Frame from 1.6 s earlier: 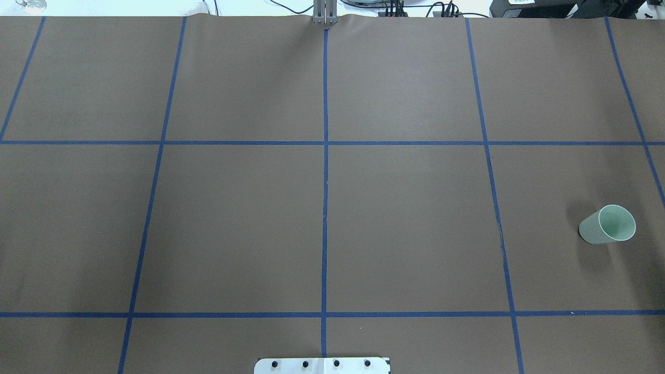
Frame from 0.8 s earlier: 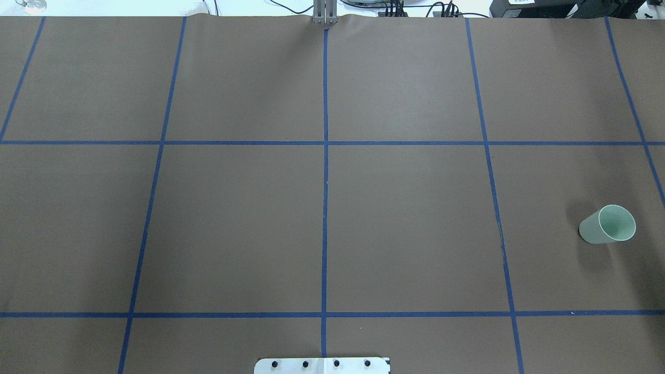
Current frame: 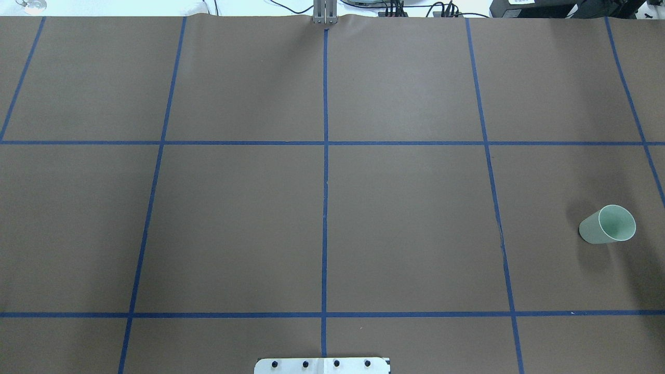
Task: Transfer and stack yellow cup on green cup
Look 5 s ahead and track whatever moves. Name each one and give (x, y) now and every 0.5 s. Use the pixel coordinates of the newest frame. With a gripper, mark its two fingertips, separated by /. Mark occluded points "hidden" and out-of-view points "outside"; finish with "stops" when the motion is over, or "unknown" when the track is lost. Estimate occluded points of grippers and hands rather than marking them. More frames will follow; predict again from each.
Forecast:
yellow cup: hidden hidden hidden hidden hidden hidden hidden hidden (5, 29) (77, 58) (201, 107)
robot's left gripper: outside outside outside outside outside outside outside outside (12, 19)/(21, 45) (119, 58)/(121, 91) (218, 101)/(216, 134)
robot's right gripper: outside outside outside outside outside outside outside outside outside outside (575, 74)/(607, 85)

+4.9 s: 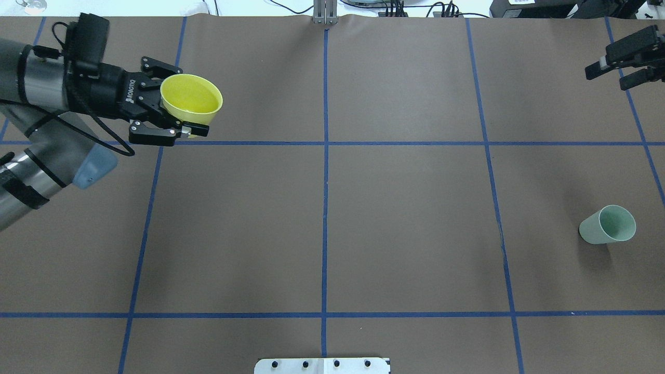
yellow cup: (191, 103) (255, 131) (300, 151) (319, 165) (334, 175) stops
robot's left gripper: (207, 95)/(205, 127) (271, 129)/(273, 159) (316, 147)/(322, 177) (338, 162)/(345, 193) (343, 166)/(349, 198) (347, 167)/(354, 199) (348, 167)/(355, 200) (349, 167)/(356, 200) (349, 164)/(356, 196) (349, 164)/(356, 196) (349, 170)/(356, 201)
robot's right gripper: (589, 76)/(621, 85) (494, 73)/(531, 89) (399, 96)/(441, 113) (355, 112)/(399, 126) (344, 128)/(388, 139) (341, 145)/(385, 154) (338, 156)/(382, 164) (338, 166)/(382, 172) (343, 175)/(387, 180) (340, 187)/(383, 190) (350, 188)/(361, 189)

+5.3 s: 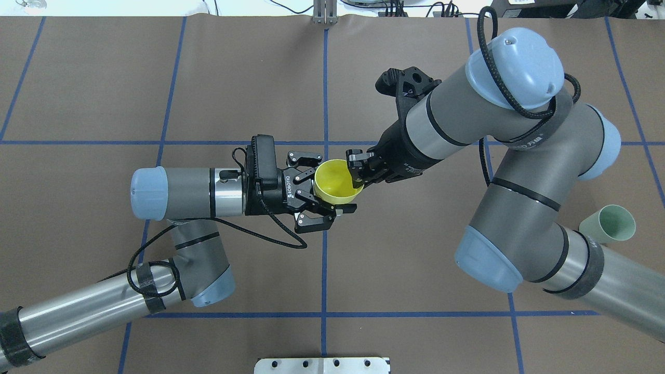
yellow cup: (338, 183) (362, 167) (401, 147) (467, 120) (534, 92) (604, 101) (637, 116) (646, 130) (649, 139) (648, 140) (647, 152)
robot's left gripper: (349, 174)/(357, 207) (346, 175)/(354, 219) (342, 169)/(353, 211) (335, 152)/(349, 191) (311, 114)/(330, 148) (241, 66)/(263, 95) (129, 44)/(155, 65) (20, 46)/(51, 67) outside outside outside
robot's right gripper: (356, 183)/(359, 183) (376, 168)/(378, 168) (403, 138)/(405, 138) (463, 89)/(465, 89) (548, 79)/(550, 79) (628, 91)/(630, 91) outside outside outside outside outside

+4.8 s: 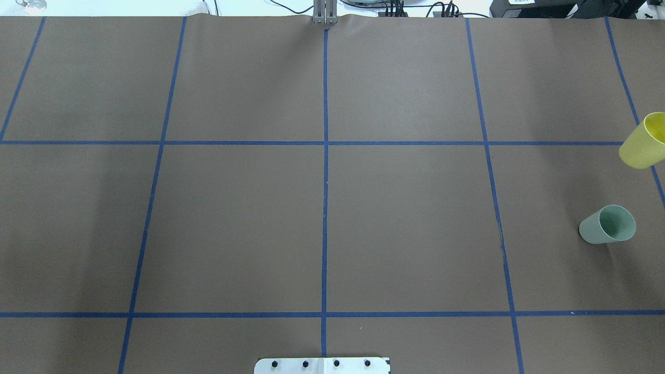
yellow cup: (646, 140) (647, 167) (648, 193) (645, 201) (642, 210) (638, 213) (631, 215) (624, 218) (617, 222) stops
robot's right gripper: outside (658, 143)/(660, 143) outside outside outside (656, 205)/(658, 205) (647, 202)/(649, 202) (646, 203)/(649, 202) (637, 206)/(664, 199) (636, 206)/outside (657, 182)/outside

